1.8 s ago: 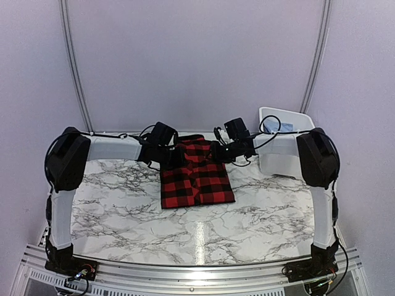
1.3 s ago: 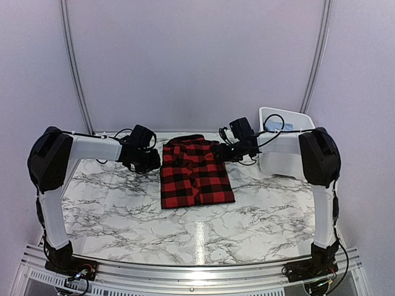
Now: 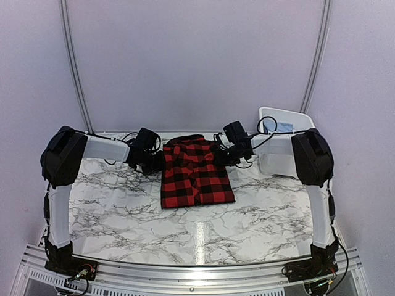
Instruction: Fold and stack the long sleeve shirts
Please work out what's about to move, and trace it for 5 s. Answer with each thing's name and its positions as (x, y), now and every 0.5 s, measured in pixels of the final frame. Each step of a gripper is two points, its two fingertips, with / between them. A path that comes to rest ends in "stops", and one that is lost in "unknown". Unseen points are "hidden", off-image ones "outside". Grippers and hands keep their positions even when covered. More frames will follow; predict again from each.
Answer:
robot's left gripper: (164, 168)/(164, 167) (164, 168)/(164, 168) (164, 167)/(164, 167) (166, 161)/(166, 161) (167, 162)/(167, 162) (167, 163)/(167, 163) (168, 161)/(168, 161) (168, 166)/(171, 165) (151, 163)/(161, 158) (160, 201)/(170, 198) (169, 205)/(169, 205)
robot's right gripper: (213, 163)/(220, 163) (211, 164)/(216, 163) (215, 163)/(215, 163) (219, 156)/(219, 156) (217, 159)/(224, 158) (219, 164)/(222, 164) (223, 155)/(223, 155) (222, 160)/(228, 159) (206, 159)/(215, 158) (215, 166)/(220, 165) (217, 169)/(225, 168)

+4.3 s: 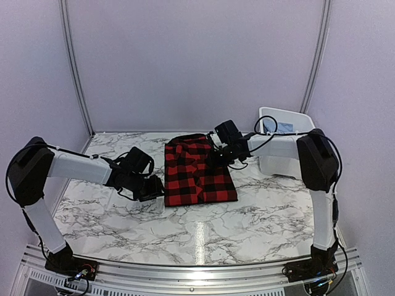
red and black plaid shirt: (198, 171) (195, 175) (192, 178) (184, 187) (181, 188) (181, 188) (181, 188) (181, 188) (179, 186) (177, 177) (178, 172)
robot's left gripper: (156, 196)/(166, 193) (167, 205)/(171, 203) (164, 209)/(164, 209) (149, 223)/(149, 223) (148, 223)/(148, 223) (147, 224)/(147, 224) (147, 224)/(147, 224) (147, 224)/(147, 224) (144, 218)/(144, 218) (140, 166)/(140, 166) (154, 159)/(154, 159)
robot's right gripper: (207, 163)/(212, 162) (216, 168)/(223, 168) (221, 173)/(232, 172) (220, 200)/(229, 198) (209, 214)/(213, 214) (217, 220)/(224, 219) (217, 223)/(224, 222) (218, 223)/(220, 223) (219, 219)/(219, 219) (207, 159)/(207, 159) (206, 159)/(206, 159)

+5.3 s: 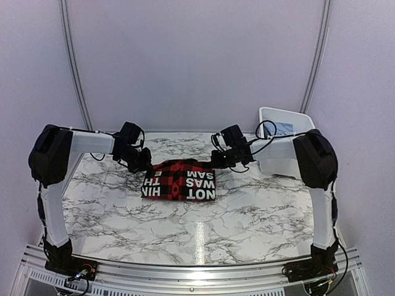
red and black plaid shirt: (180, 181) (178, 185) (177, 187) (177, 187) (177, 187) (182, 186) (189, 185) (192, 185) (195, 187) stops
robot's left gripper: (152, 168)/(152, 168) (150, 167)/(150, 167) (152, 167)/(152, 167) (153, 168)/(153, 168) (155, 168)/(155, 168) (160, 160)/(160, 160) (152, 159)/(164, 154) (149, 181)/(155, 179) (157, 199)/(160, 199) (159, 173)/(164, 171) (162, 176)/(165, 175)
robot's right gripper: (211, 163)/(211, 163) (222, 166)/(222, 166) (211, 165)/(217, 165) (208, 178)/(214, 178) (209, 176)/(209, 176) (221, 169)/(221, 169) (225, 174)/(232, 174) (198, 164)/(206, 163) (200, 182)/(207, 180) (191, 195)/(203, 191) (189, 194)/(205, 189)

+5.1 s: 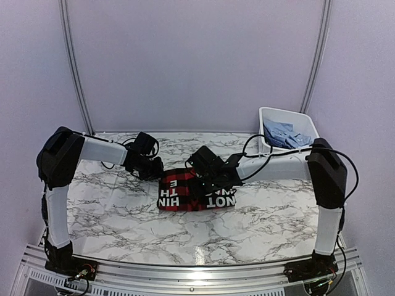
red and black plaid shirt: (196, 189) (196, 189) (196, 188) (196, 188) (196, 188) (194, 188) (187, 187) (176, 186) (165, 184) (159, 179) (154, 173)
robot's left gripper: (161, 176)/(164, 175) (163, 176)/(165, 175) (161, 174)/(165, 173) (151, 190)/(161, 185) (158, 199)/(168, 195) (166, 198)/(167, 198) (150, 192)/(150, 192) (140, 190)/(141, 190) (135, 180)/(135, 180) (130, 171)/(130, 171) (130, 162)/(130, 162)
robot's right gripper: (190, 189)/(206, 185) (199, 171)/(211, 170) (198, 171)/(212, 169) (211, 185)/(224, 182) (216, 193)/(229, 190) (216, 191)/(229, 188) (213, 189)/(224, 187) (204, 195)/(208, 194) (193, 186)/(198, 185) (192, 189)/(196, 189) (184, 189)/(188, 188)

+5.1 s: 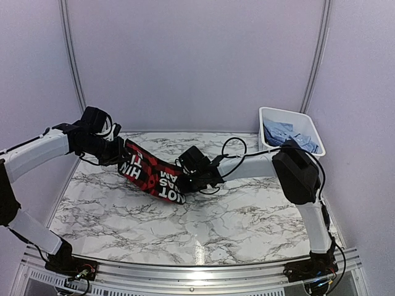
red and black plaid shirt: (153, 172) (165, 160) (199, 176) (200, 176) (200, 178) (203, 187) (204, 203) stops
robot's left gripper: (130, 158)/(130, 158) (184, 142)/(188, 141) (200, 158)/(215, 154) (157, 180)/(173, 176) (170, 186)/(179, 184) (175, 200)/(175, 200) (159, 214)/(170, 212) (157, 194)/(167, 192) (174, 183)/(185, 183) (180, 180)/(187, 180) (184, 183)/(186, 183)
robot's right gripper: (180, 189)/(184, 188) (198, 189)/(210, 188) (221, 174)/(236, 174) (228, 184)/(240, 183) (229, 184)/(234, 184) (234, 195)/(234, 195) (238, 214)/(247, 212) (224, 180)/(234, 179) (214, 176)/(223, 175) (214, 179)/(218, 178) (215, 178)/(216, 178)

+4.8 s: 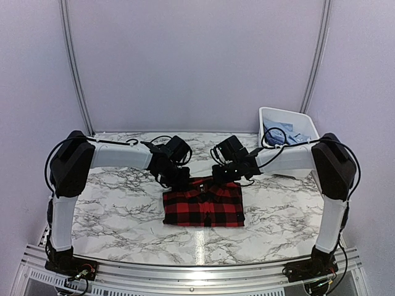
robot's left gripper: (180, 184)/(187, 184) (186, 183)/(186, 183) (196, 168)/(196, 168) (195, 180)/(195, 180) (196, 179)/(196, 179) (196, 179)/(196, 179) (194, 176)/(200, 177) (179, 158)/(194, 157) (170, 169)/(185, 167) (159, 193)/(178, 192) (175, 198)/(189, 197)
robot's right gripper: (214, 178)/(216, 177) (217, 178)/(217, 178) (228, 173)/(228, 172) (228, 172)/(237, 172) (237, 189)/(243, 189) (240, 189)/(240, 189) (243, 193)/(248, 193) (207, 191)/(213, 189) (200, 207)/(209, 205) (205, 180)/(222, 178) (225, 162)/(243, 163)

